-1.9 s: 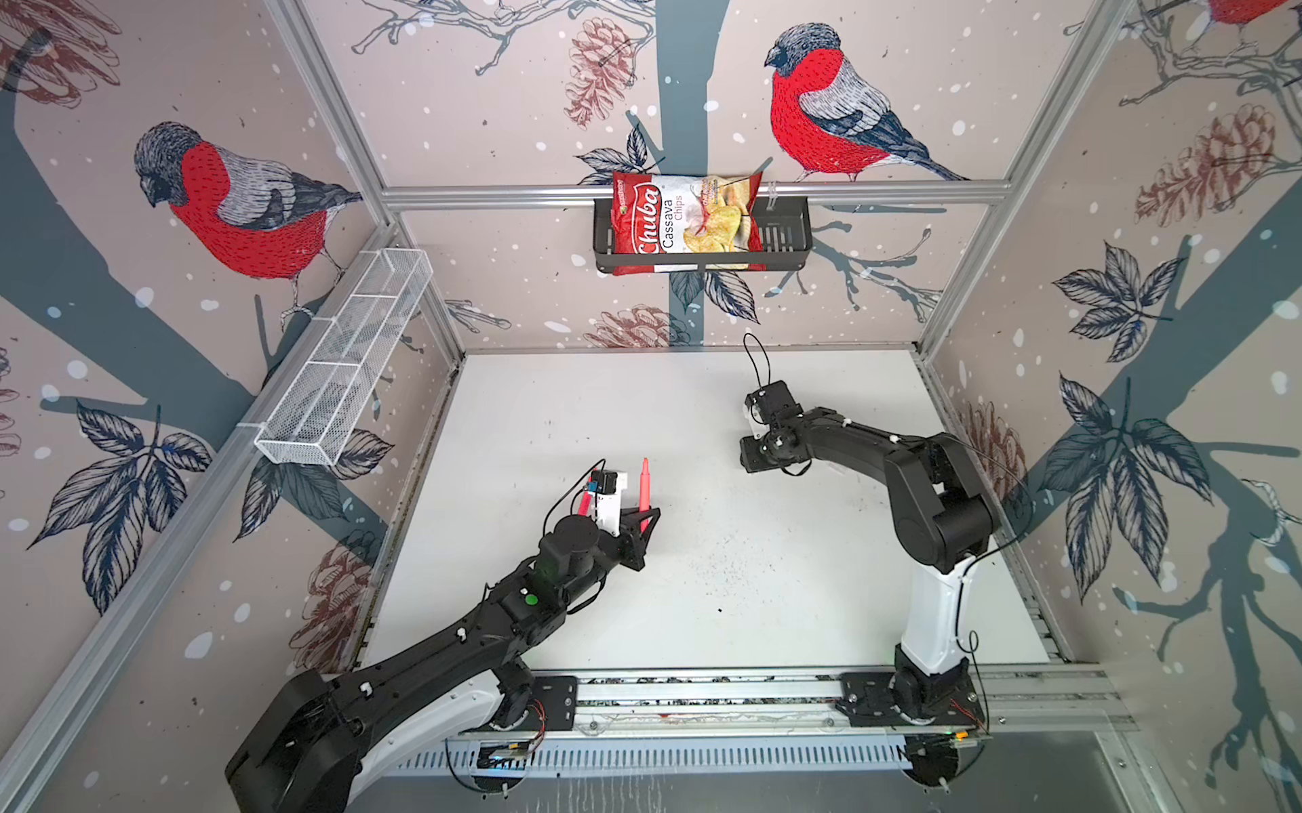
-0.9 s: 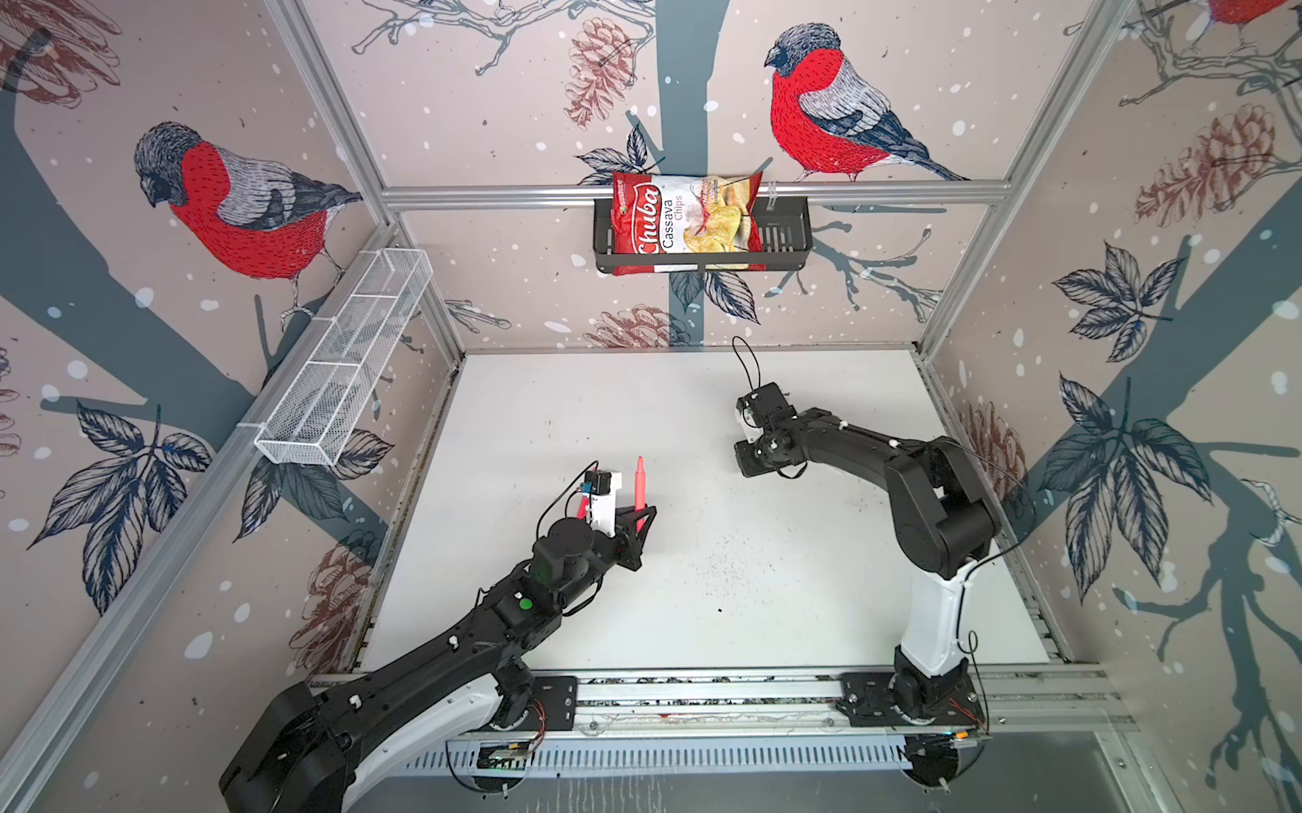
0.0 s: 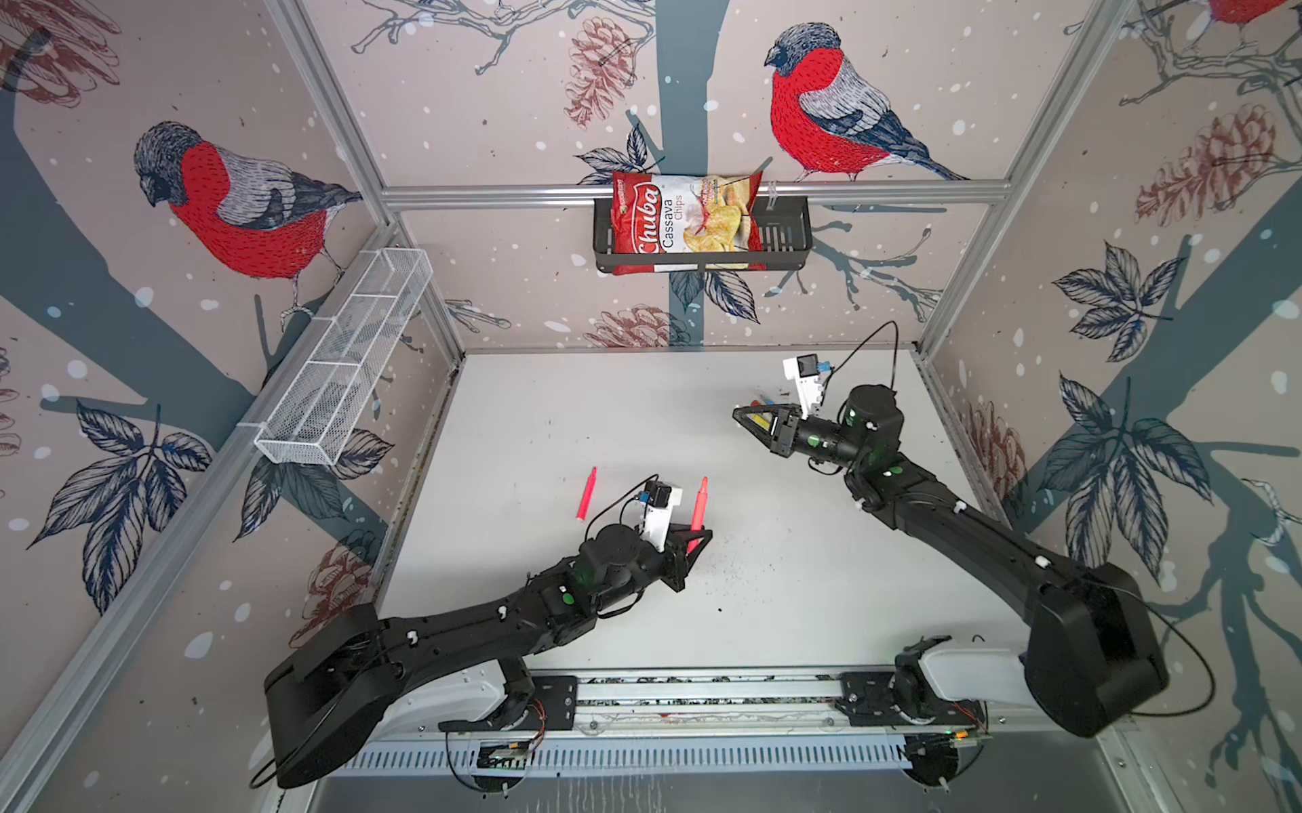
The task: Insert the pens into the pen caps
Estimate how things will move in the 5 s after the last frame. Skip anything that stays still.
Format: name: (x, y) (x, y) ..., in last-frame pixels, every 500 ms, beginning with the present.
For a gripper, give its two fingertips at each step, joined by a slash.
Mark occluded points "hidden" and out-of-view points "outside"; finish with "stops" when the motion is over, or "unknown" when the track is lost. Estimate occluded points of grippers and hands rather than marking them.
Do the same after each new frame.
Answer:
clear pen cap: (734, 417) (726, 432) (719, 441) (717, 443) (716, 447) (715, 449) (714, 453) stops
robot's left gripper: (705, 530)/(711, 534) (722, 522)/(727, 526) stops
robot's right gripper: (734, 413)/(736, 412) (728, 424)/(729, 422) (721, 436)/(722, 434) (716, 438)/(717, 436) (715, 443)/(716, 441) (716, 435)/(718, 432) (715, 447)/(716, 444) (711, 459)/(712, 455) (709, 482)/(710, 475) (729, 462)/(740, 440) (693, 448)/(709, 432)

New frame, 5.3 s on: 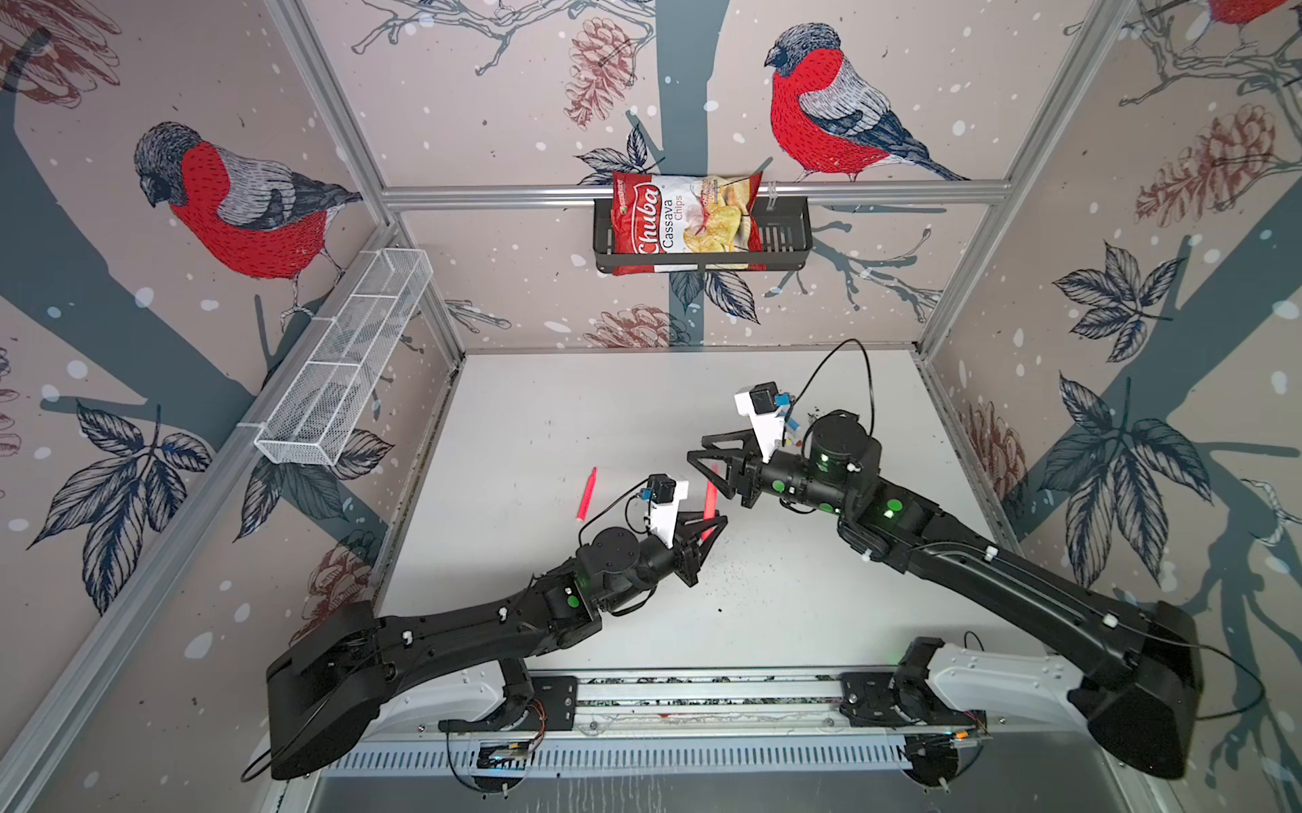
pink highlighter pen: (710, 502) (708, 502) (704, 510) (693, 514) (682, 496) (678, 496) (681, 493) (686, 490) (716, 465) (732, 460) (739, 465)
clear pen cap: (712, 465) (710, 465) (706, 474) (697, 478) (682, 461) (676, 461) (679, 459) (686, 455) (716, 435) hidden hidden
robot's left gripper: (720, 514)/(726, 519) (719, 514)/(725, 518) (713, 520)/(719, 524) (703, 527)/(709, 531) (691, 511)/(697, 514) (692, 505)/(698, 508) (694, 507)/(700, 510) (690, 501)/(706, 511) (663, 498)/(683, 507) (642, 501)/(663, 508) (628, 502)/(648, 508)
robot's right gripper: (689, 455)/(702, 442) (693, 455)/(697, 452) (689, 469)/(693, 465) (682, 479)/(686, 475) (686, 493)/(705, 475) (685, 500)/(701, 485) (674, 500)/(683, 491) (681, 491)/(686, 487) (712, 465)/(718, 462) (732, 468)/(739, 465) (734, 463)/(739, 459)

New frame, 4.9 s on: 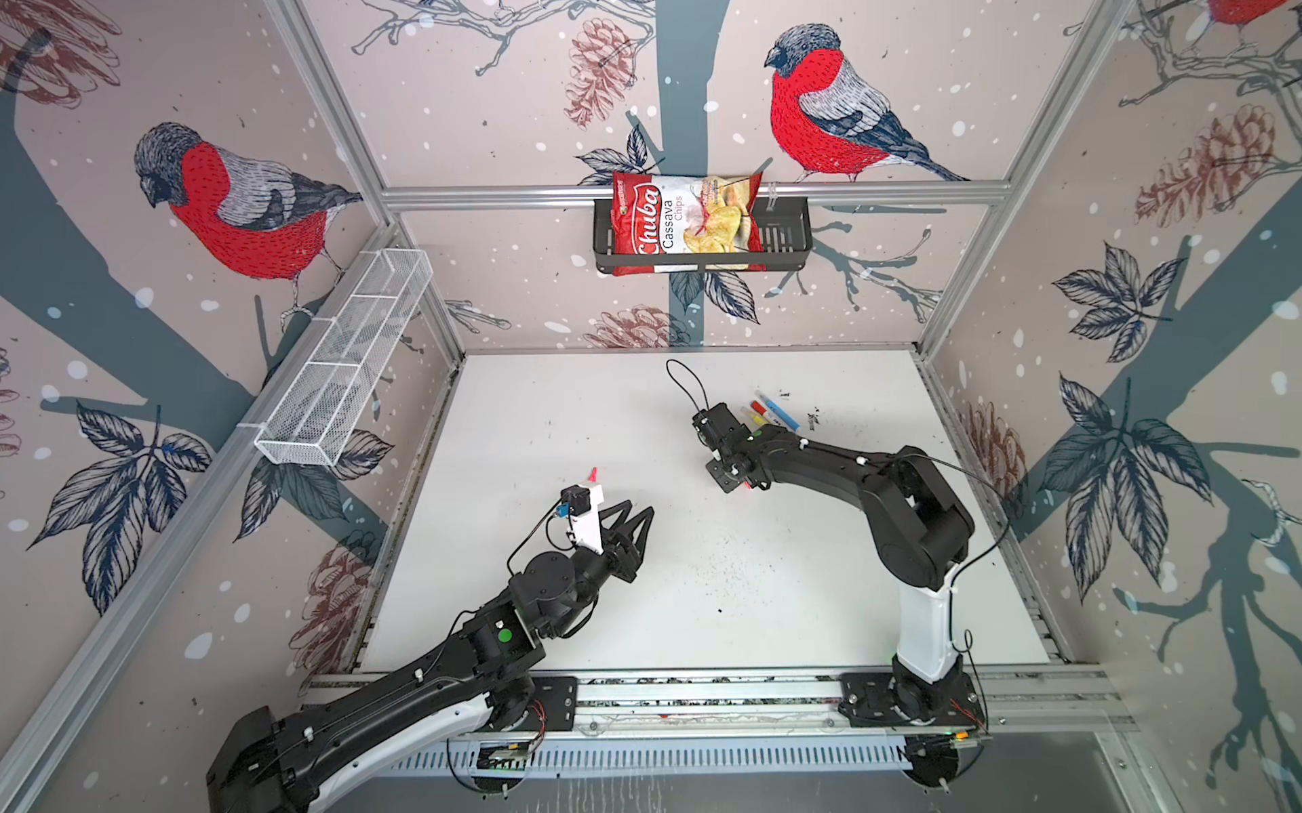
pink highlighter pen: (736, 470) (749, 449) (757, 437) stops
pink highlighter pen: (588, 492) (588, 492) (588, 492) hidden hidden hidden (588, 492) (592, 490) (614, 492) (625, 486) (650, 483)
robot's left gripper: (631, 502)/(651, 509) (622, 502)/(643, 509) (623, 497)/(643, 504) (612, 483)/(636, 485) (582, 495)/(605, 489) (572, 494)/(594, 488) (583, 505)/(602, 499) (593, 507)/(604, 504) (610, 509)/(616, 508) (621, 501)/(627, 500) (647, 497)/(653, 498)
robot's right gripper: (731, 465)/(736, 461) (748, 454)/(752, 449) (752, 444)/(764, 432) (743, 438)/(760, 426) (745, 433)/(768, 425) (746, 446)/(769, 438) (746, 451)/(768, 444) (747, 441)/(768, 437) (753, 437)/(772, 435) (752, 443)/(769, 442) (704, 469)/(718, 465)

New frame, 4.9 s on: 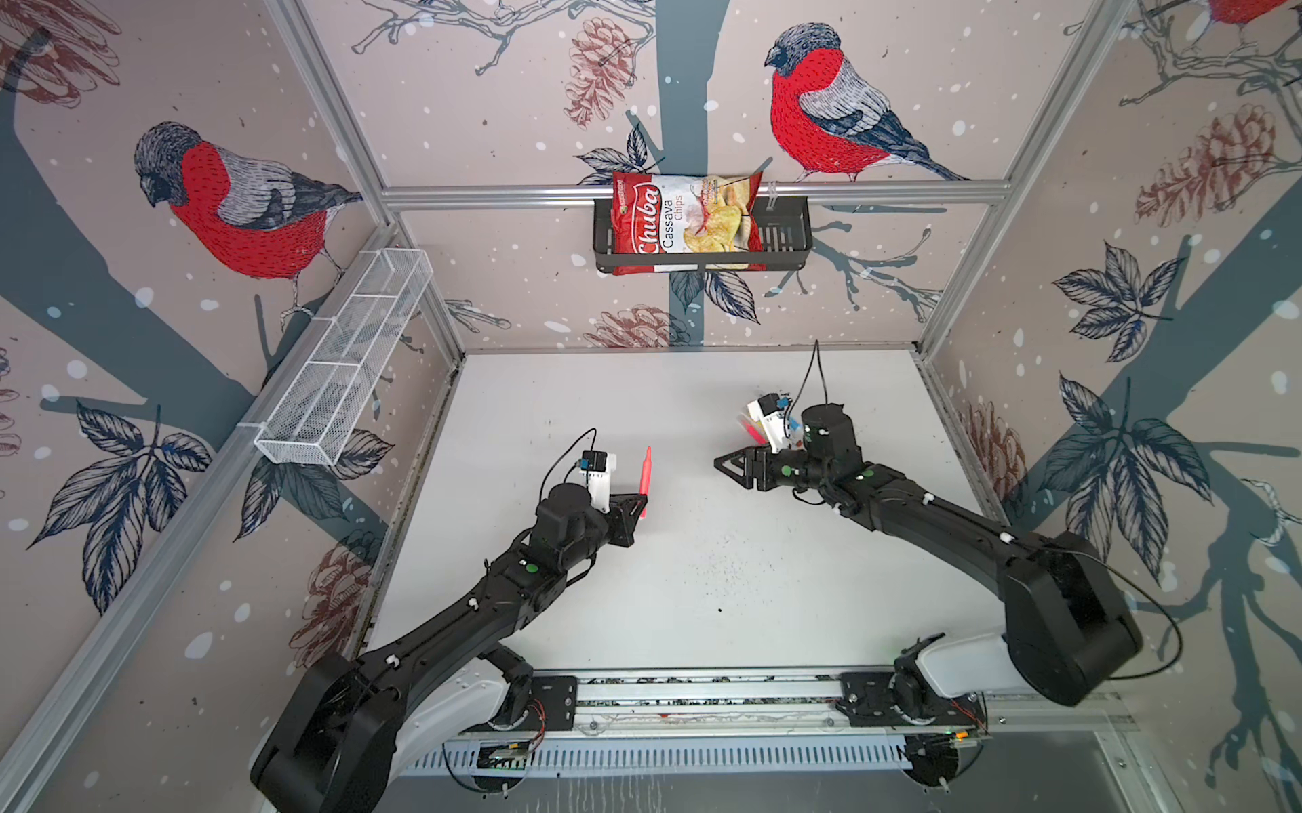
pink highlighter pen: (645, 482) (669, 488) (676, 488) stops
robot's left gripper: (640, 498)/(645, 498) (664, 501)/(669, 502) (674, 500)/(680, 502) (677, 500)/(690, 505) (683, 501)/(685, 502) (681, 501)/(687, 504) stops
robot's right gripper: (715, 463)/(730, 459) (677, 478)/(689, 473) (671, 480)/(677, 477) (671, 479)/(674, 477) (670, 485)/(673, 483) (672, 484)/(680, 478) (711, 449)/(724, 445) (848, 443)/(870, 458) (846, 441)/(864, 458) (825, 446)/(844, 460) (814, 460)/(834, 473)

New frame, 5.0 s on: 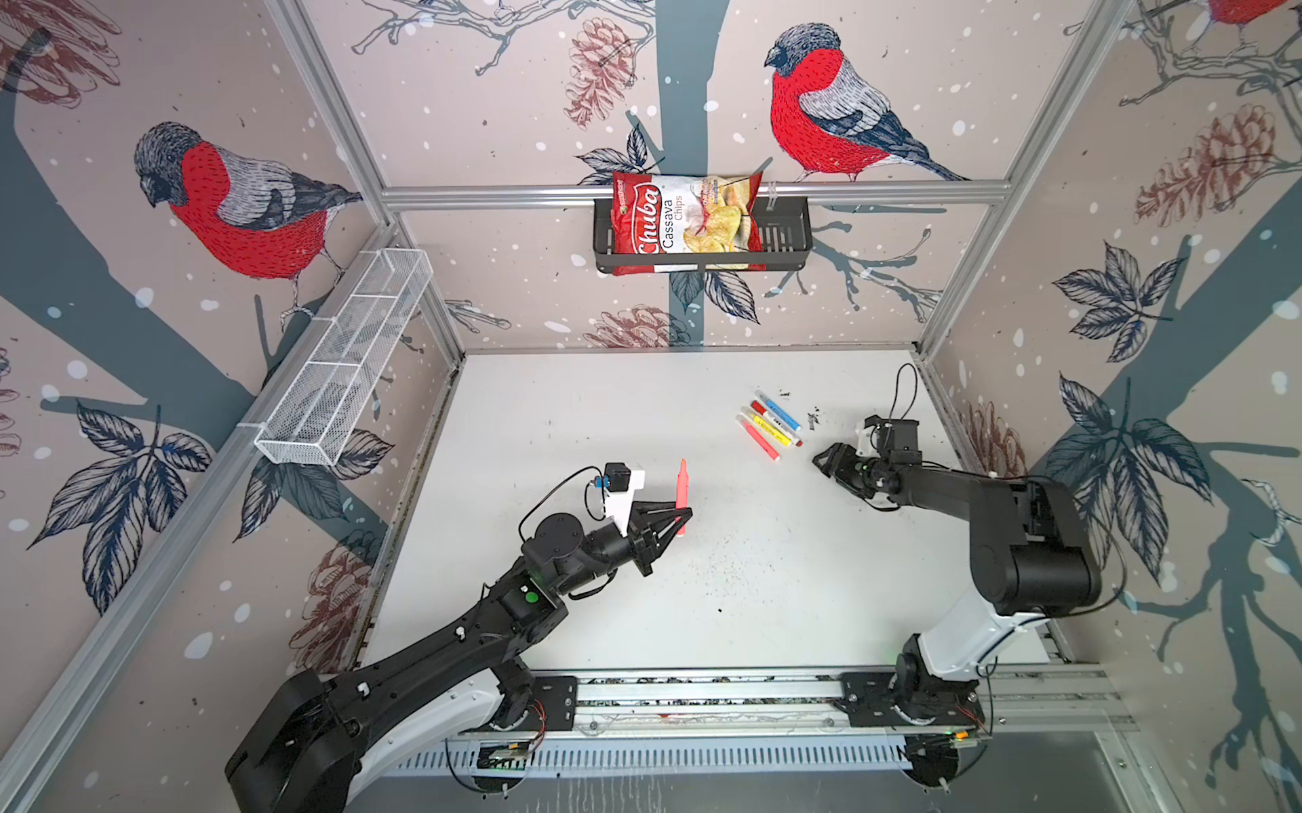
pink highlighter pen: (681, 496) (678, 496) (673, 498) (673, 498) (671, 496) (669, 498) (669, 498) (667, 496) (672, 502) (697, 517) (721, 521)
clear pen cap: hidden hidden (834, 467) (834, 467) hidden hidden hidden hidden (795, 460) (763, 439) (741, 437)
robot's left gripper: (686, 507)/(690, 511) (682, 507)/(686, 512) (678, 507)/(682, 512) (677, 507)/(681, 511) (676, 507)/(680, 511) (675, 507)/(679, 511) (675, 507)/(679, 511) (672, 505)/(677, 510) (673, 508)/(678, 513) (702, 530)/(706, 535) (726, 533)/(730, 537)
robot's right gripper: (814, 460)/(834, 473) (820, 448)/(840, 461) (814, 435)/(835, 446) (814, 452)/(835, 462) (811, 460)/(832, 469) (813, 462)/(836, 468) (818, 466)/(838, 470) (820, 471)/(826, 472) (794, 455)/(799, 456) (762, 431)/(765, 431) (743, 427)/(744, 426)

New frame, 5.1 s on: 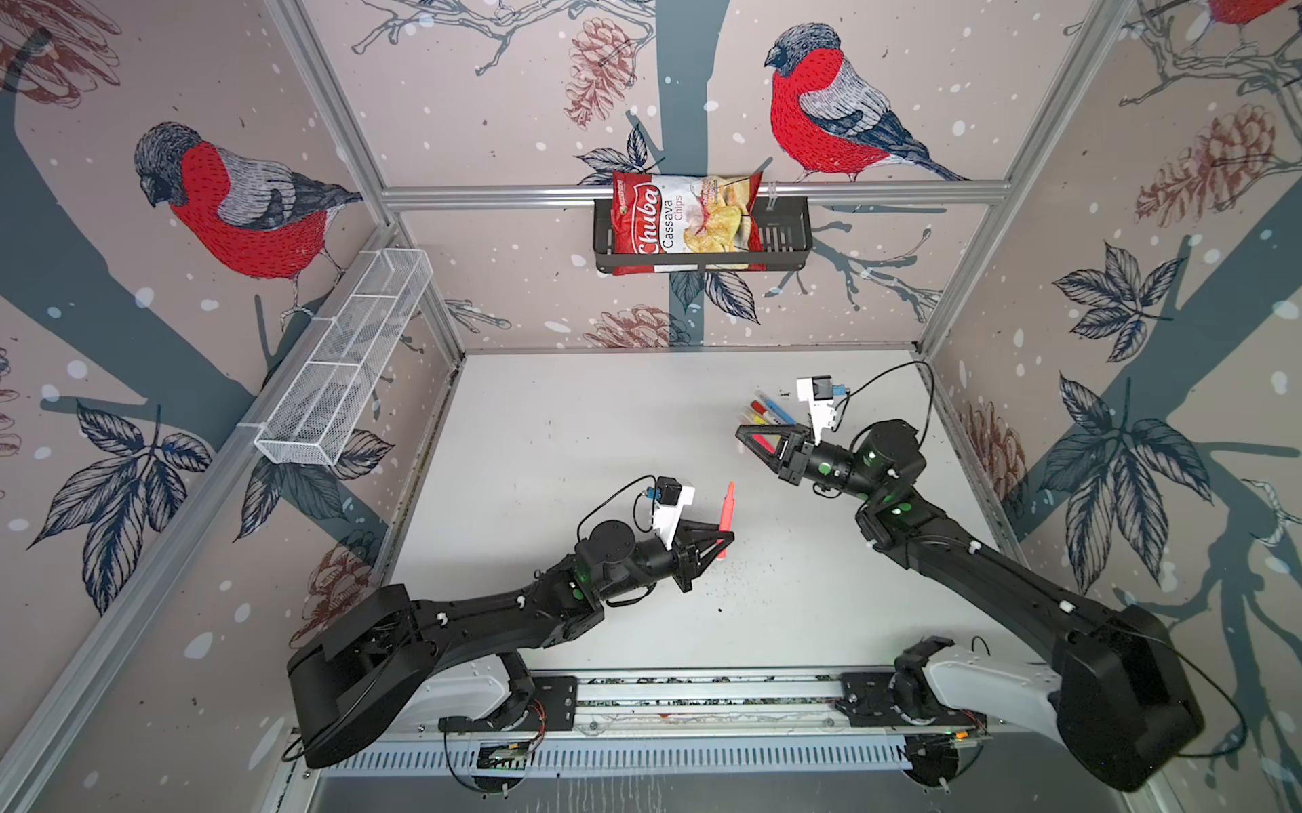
clear pen cap: (736, 437) (724, 451) (728, 451) (728, 457) (725, 466) (723, 476) (722, 480) (722, 480) (720, 482) stops
robot's right gripper: (739, 431)/(740, 429) (724, 445)/(724, 443) (727, 445)/(728, 442) (728, 451)/(729, 448) (724, 458)/(725, 455) (720, 470)/(721, 466) (721, 475)/(721, 470) (720, 476)/(720, 471) (718, 478)/(719, 473) (721, 484)/(722, 479) (716, 490)/(718, 485)

